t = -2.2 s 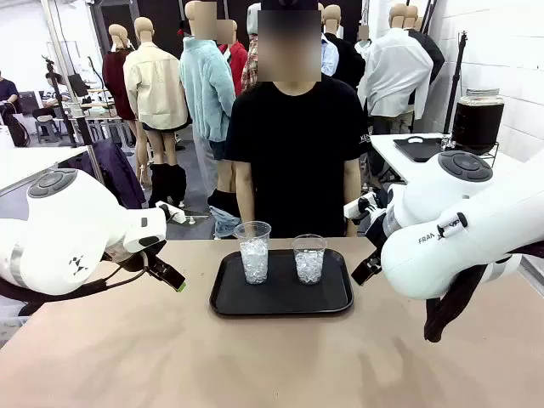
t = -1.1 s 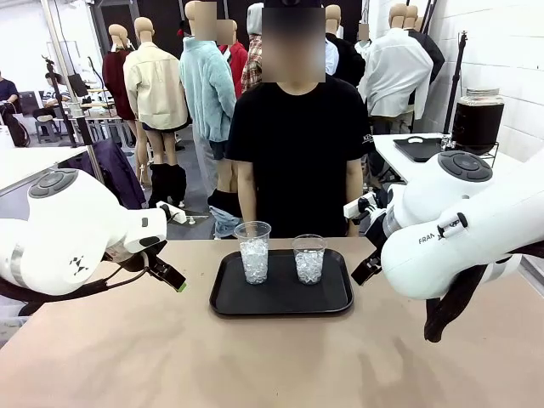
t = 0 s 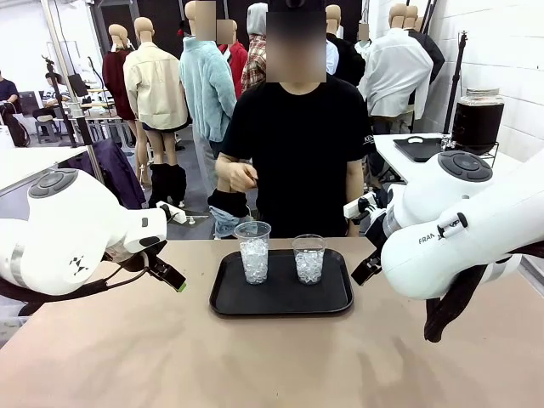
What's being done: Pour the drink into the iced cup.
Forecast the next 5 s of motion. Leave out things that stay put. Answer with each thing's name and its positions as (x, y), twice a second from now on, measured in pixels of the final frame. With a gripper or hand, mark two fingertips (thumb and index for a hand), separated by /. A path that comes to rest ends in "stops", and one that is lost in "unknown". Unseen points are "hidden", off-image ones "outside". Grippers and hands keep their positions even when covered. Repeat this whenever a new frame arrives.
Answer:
hand on the left: (257, 178)/(254, 186) (237, 189)/(233, 207) (235, 191)/(233, 212) (233, 192)/(232, 213) (230, 194)/(231, 214) (230, 194)/(231, 214) (235, 191)/(235, 212) (240, 188)/(238, 211) stops
robot's left gripper: (182, 288)/(157, 272) (182, 288)/(157, 272) (182, 288)/(157, 272) (182, 288)/(157, 272) (182, 288)/(157, 272) (182, 288)/(157, 272) (187, 287)/(167, 268) (193, 273)/(190, 250) (201, 276)/(203, 253) (202, 273)/(205, 250) (219, 274)/(225, 252)

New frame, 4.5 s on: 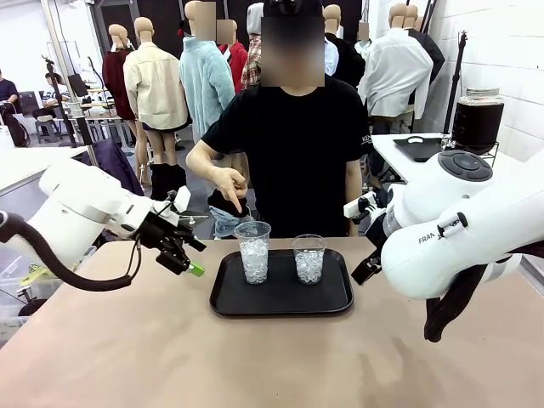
hand on the left: (244, 188)/(241, 212) (244, 187)/(241, 212) (245, 187)/(241, 211) (245, 186)/(241, 210) (245, 185)/(241, 209) (246, 185)/(242, 209) (246, 185)/(242, 208) (246, 185)/(242, 209) (246, 185)/(242, 208) (246, 185)/(242, 208) (256, 207)/(251, 224)
robot's left gripper: (202, 273)/(205, 250) (219, 274)/(225, 252) (232, 270)/(236, 247) (238, 274)/(241, 251) (245, 268)/(246, 247) (247, 267)/(249, 248) (251, 269)/(254, 250) (257, 271)/(259, 253) (260, 267)/(262, 251) stops

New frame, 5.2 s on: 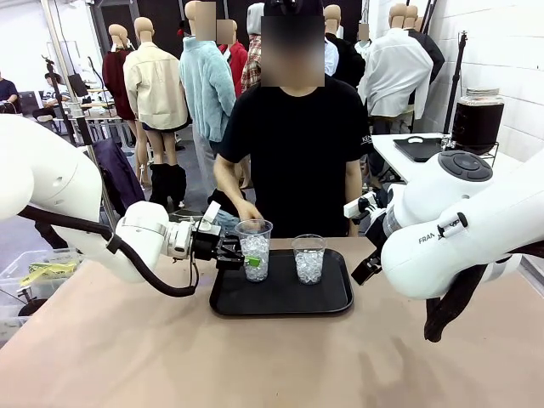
tall clear plastic cup with ice: (255, 250) (250, 238) (246, 233) (246, 234) (246, 229) (248, 223) (249, 217) (251, 212) (251, 211) (253, 209) (262, 203)
hand on the left: (263, 222)/(257, 235) outside outside outside outside outside outside (271, 224)/(253, 240) (270, 221)/(254, 237) (270, 217)/(256, 234) (276, 212)/(265, 226)
robot's left gripper: (261, 264)/(262, 251) (256, 253)/(258, 239) (252, 248)/(254, 233) (252, 250)/(254, 235) (253, 239)/(255, 225) (257, 226)/(259, 213) (258, 226)/(259, 213) (258, 226)/(260, 213) (258, 225)/(259, 212) (257, 225)/(258, 211) (253, 226)/(255, 206)

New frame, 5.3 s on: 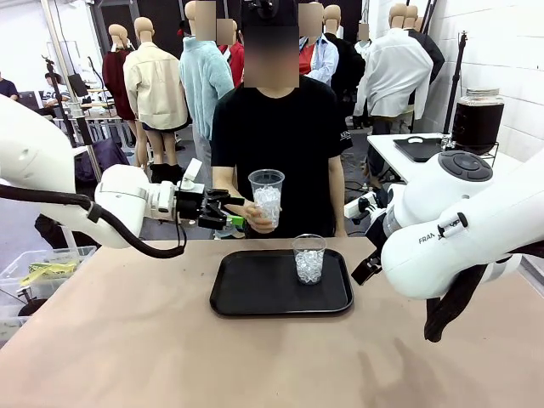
tall clear plastic cup with ice: (267, 199) (248, 182) (245, 181) (263, 180) (327, 166) (385, 155) (411, 156) (422, 160) (427, 162) hidden hidden
hand on the left: (280, 209)/(271, 222) (262, 192)/(254, 202) (259, 190)/(250, 201) (275, 187)/(266, 194) (330, 169)/(333, 174) (384, 157)/(395, 160) (408, 160)/(420, 163) (418, 160)/(429, 164) (433, 144)/(440, 150) (449, 126)/(454, 133) (452, 124)/(457, 132)
hand on the right: (336, 242)/(341, 252) (332, 241)/(337, 251) (335, 242)/(340, 252) (338, 237)/(344, 243) outside (397, 167)/(405, 172) (404, 162)/(416, 164) (413, 159)/(426, 159) (417, 159)/(430, 158) outside outside
robot's left gripper: (245, 222)/(246, 203) (223, 228)/(225, 209) (216, 239)/(220, 218) (216, 241)/(219, 220) (216, 241)/(220, 220) (203, 244)/(198, 223) (189, 265)/(177, 245) (188, 265)/(176, 245) (182, 278)/(163, 258) (181, 277)/(159, 260) (180, 279)/(159, 262)

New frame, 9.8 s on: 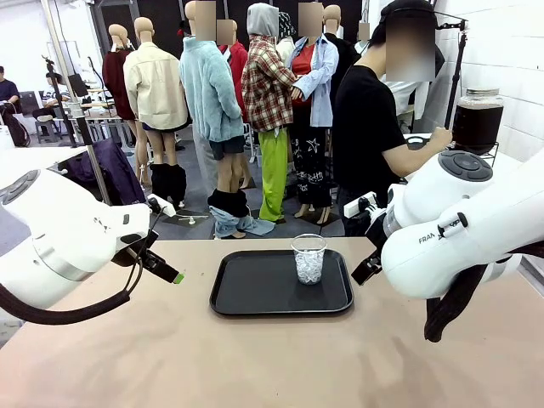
tall clear plastic cup with ice: (414, 158) (415, 151) (427, 141) (431, 140) stops
hand on the left: (445, 128)/(450, 134) (445, 130)/(450, 136) (425, 154)/(431, 162) (402, 182)/(405, 191) (380, 211)/(379, 220) (346, 226)/(342, 236) (303, 233)/(298, 243) (282, 237)/(276, 246) (274, 237)/(269, 246) (274, 237)/(269, 247) (281, 239)/(276, 248)
hand on the right: outside (410, 152)/(420, 146) (429, 145)/(427, 137) outside outside outside outside outside (365, 232)/(369, 241) (366, 231)/(370, 241) outside

